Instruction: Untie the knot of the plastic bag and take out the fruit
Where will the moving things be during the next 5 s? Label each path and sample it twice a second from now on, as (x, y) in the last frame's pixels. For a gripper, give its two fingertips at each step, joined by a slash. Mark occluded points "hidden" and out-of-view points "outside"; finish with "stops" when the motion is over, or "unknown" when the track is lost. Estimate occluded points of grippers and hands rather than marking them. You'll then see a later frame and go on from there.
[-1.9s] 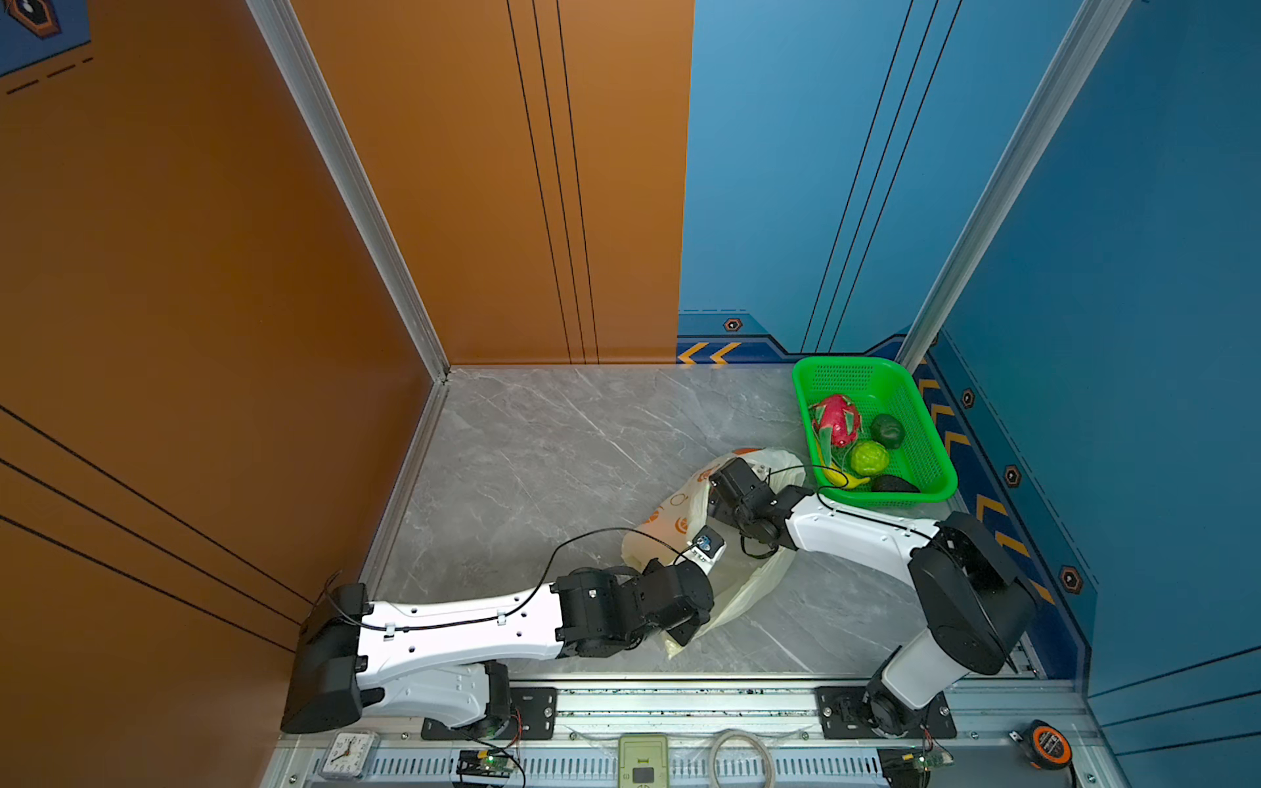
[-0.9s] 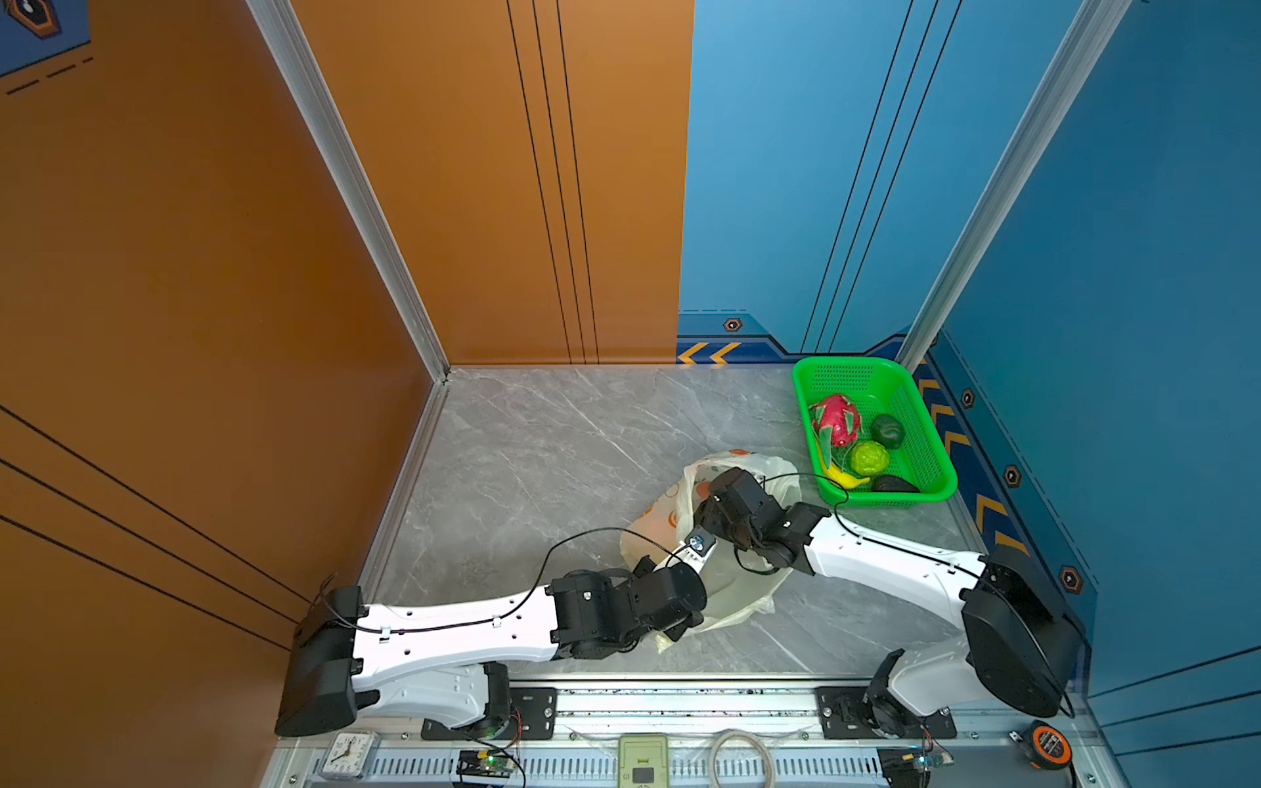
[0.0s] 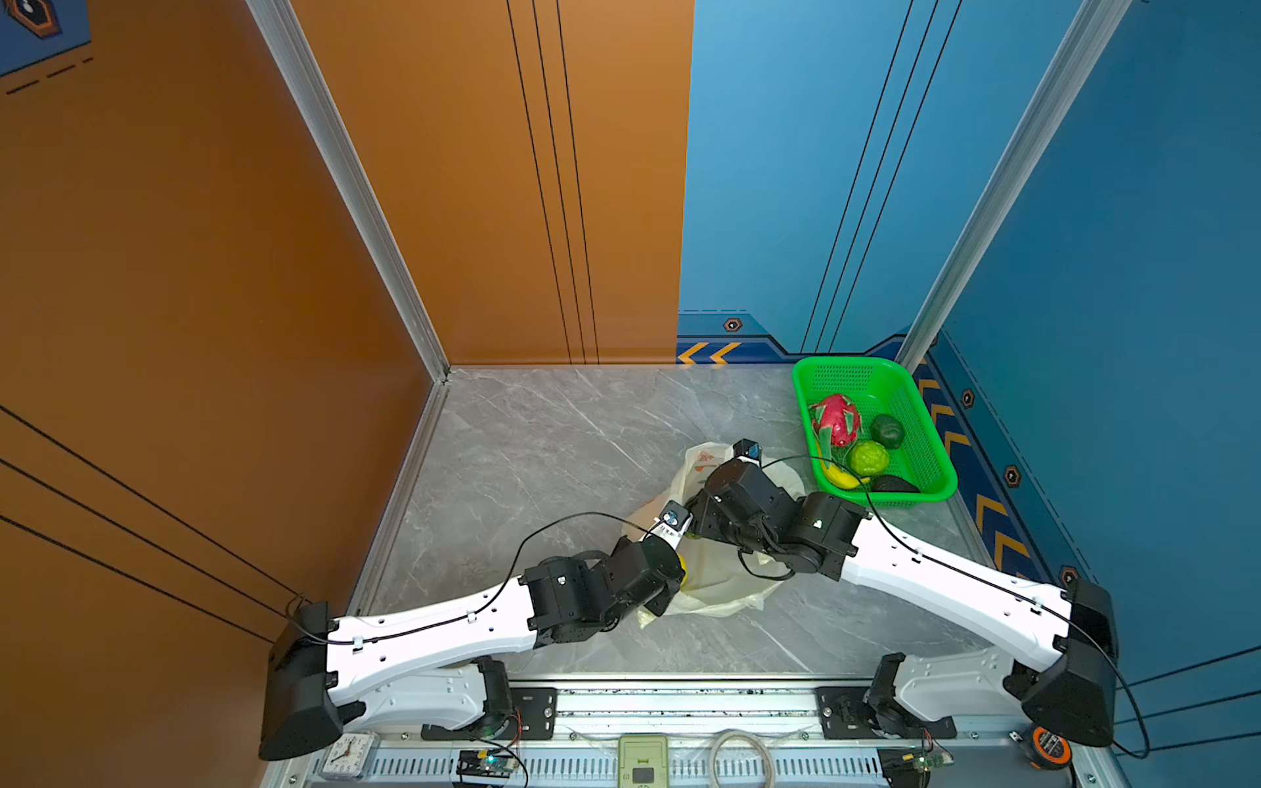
pale plastic bag with orange print: (717, 534) (721, 534) (721, 534) (717, 534) (717, 534) (718, 534) (719, 534) (716, 536) (713, 539) (708, 550) (703, 561)
green avocado: hidden (727, 461) (877, 431) (900, 455) stops
robot's left gripper: (669, 553)/(670, 554) (669, 555)/(670, 556) (668, 556)/(669, 556) (668, 559)/(668, 559) (668, 559)/(668, 560) (667, 558)/(668, 559) (660, 557)/(660, 557) (653, 553)/(654, 554) (649, 549)/(650, 549) (645, 552)/(646, 553) (638, 569)/(639, 569)
robot's right gripper: (688, 508)/(714, 515) (724, 448)/(748, 460) (859, 423)/(878, 443) (895, 446)/(915, 466) (895, 444)/(927, 476) (890, 432)/(930, 467) (790, 428)/(837, 448) (690, 495)/(740, 497) (678, 542)/(722, 541) (660, 586)/(702, 581) (650, 578)/(696, 578)

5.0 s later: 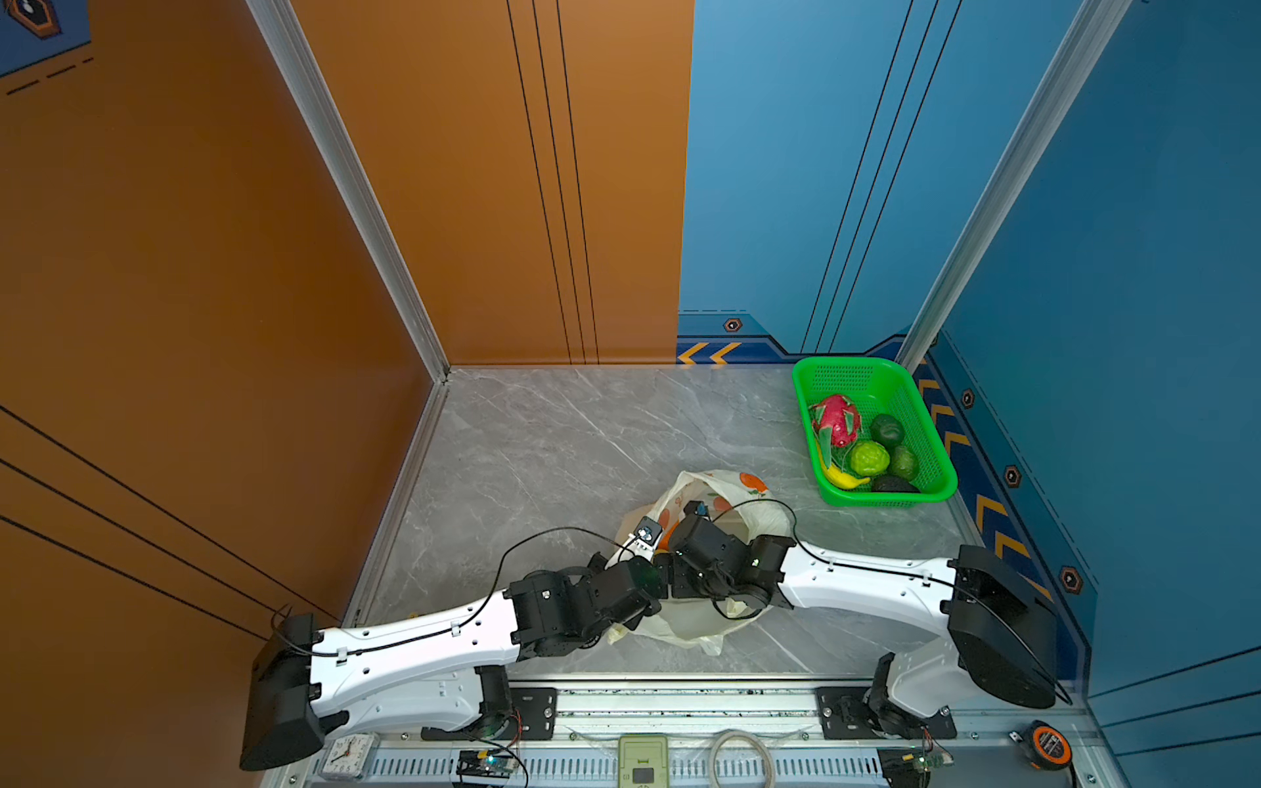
yellow lemon: hidden hidden hidden (684, 533) (714, 485) (786, 441) (858, 420) (870, 413) (867, 407) hidden (859, 404)
robot's right gripper: (650, 578)/(696, 578) (647, 574)/(689, 575) (656, 567)/(686, 569) (671, 550)/(699, 551) (694, 496)/(721, 499) (796, 425)/(820, 439) (852, 417)/(873, 434) (858, 399)/(885, 423) (862, 392)/(893, 419) (811, 402)/(848, 425) (723, 461)/(764, 471)

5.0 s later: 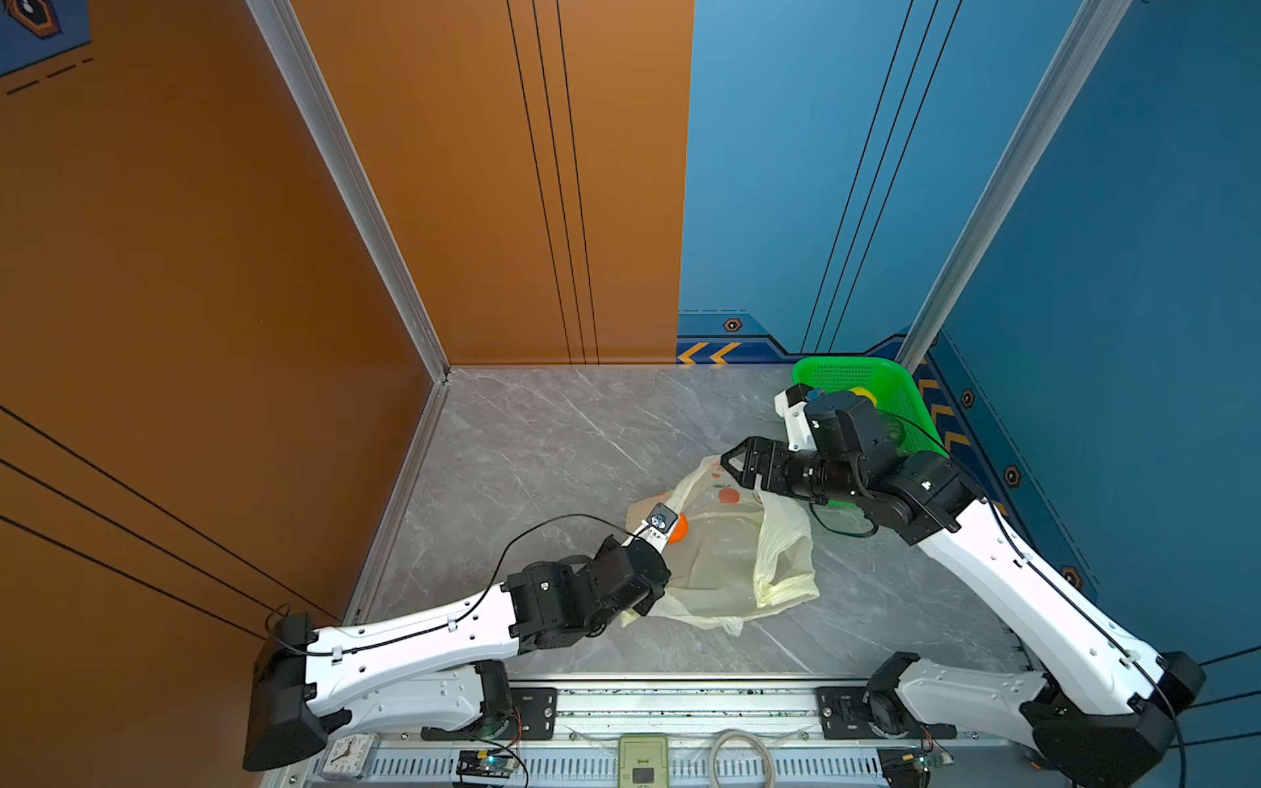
orange fruit: (672, 528) (674, 528) (676, 530) (676, 530) hidden hidden hidden (684, 530) (694, 546) (721, 492) (816, 435)
robot's right gripper: (723, 461)/(764, 471) (687, 516)/(728, 522) (672, 560)/(713, 561) (671, 564)/(715, 568) (658, 536)/(699, 547) (651, 524)/(689, 537) (656, 525)/(684, 535) (668, 536)/(697, 544) (679, 557)/(710, 560) (706, 501)/(736, 507) (809, 430)/(833, 448)

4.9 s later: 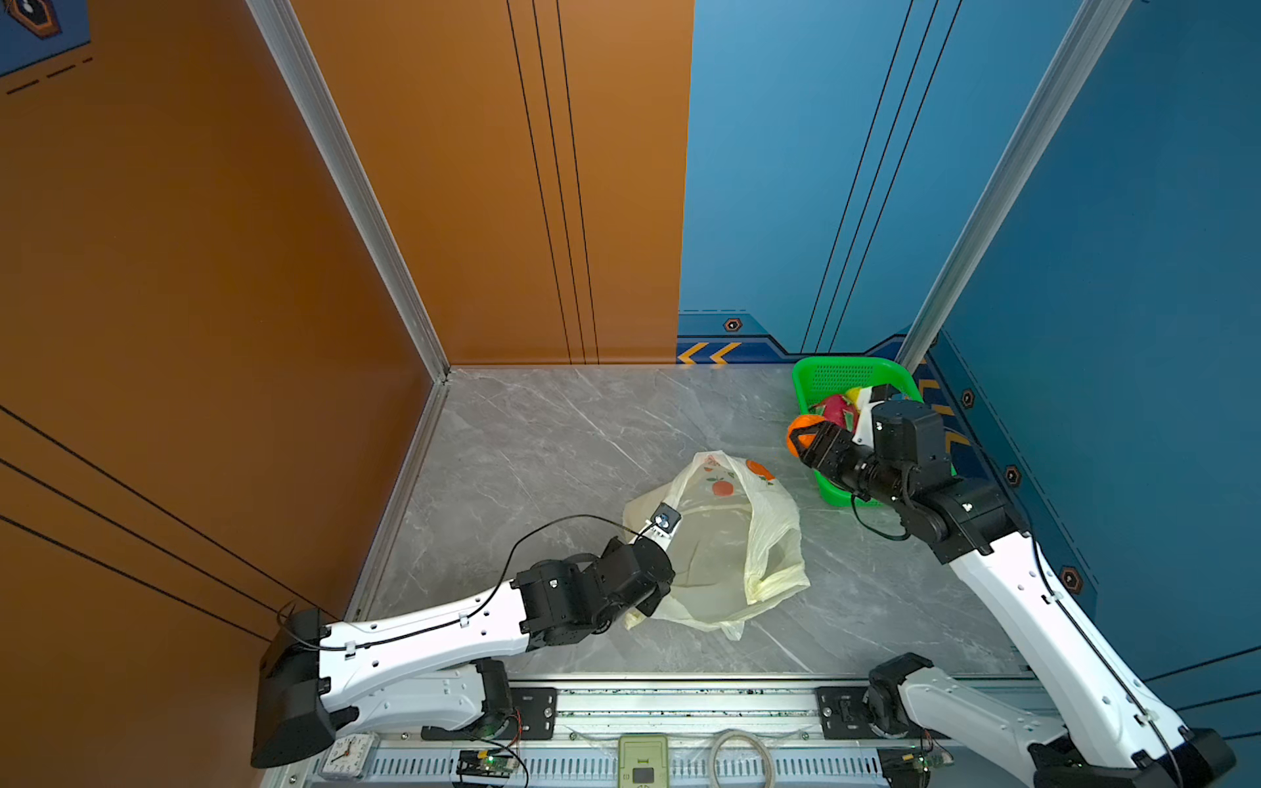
pale plastic bag with orange print: (715, 544) (713, 546) (713, 546) (713, 546) (715, 539) (726, 514) (722, 478) (711, 439) stops
orange fruit: (806, 435) (874, 429) (882, 421) (871, 408) stops
robot's left gripper: (659, 554)/(660, 554) (661, 555)/(662, 555) (662, 553)/(663, 553) (662, 552)/(663, 552) (663, 547)/(663, 547) (664, 514)/(665, 514) (644, 476)/(645, 477) (646, 457)/(652, 458) (627, 466)/(672, 483) (570, 496)/(620, 511) (502, 494)/(554, 495)
robot's right gripper: (793, 435)/(819, 452) (869, 421)/(888, 444) (875, 410)/(892, 432) (867, 398)/(890, 426) (876, 389)/(904, 419) (841, 427)/(873, 457) (825, 478)/(863, 507) (823, 498)/(863, 528) (816, 500)/(859, 530) (810, 495)/(859, 507) (813, 476)/(860, 481)

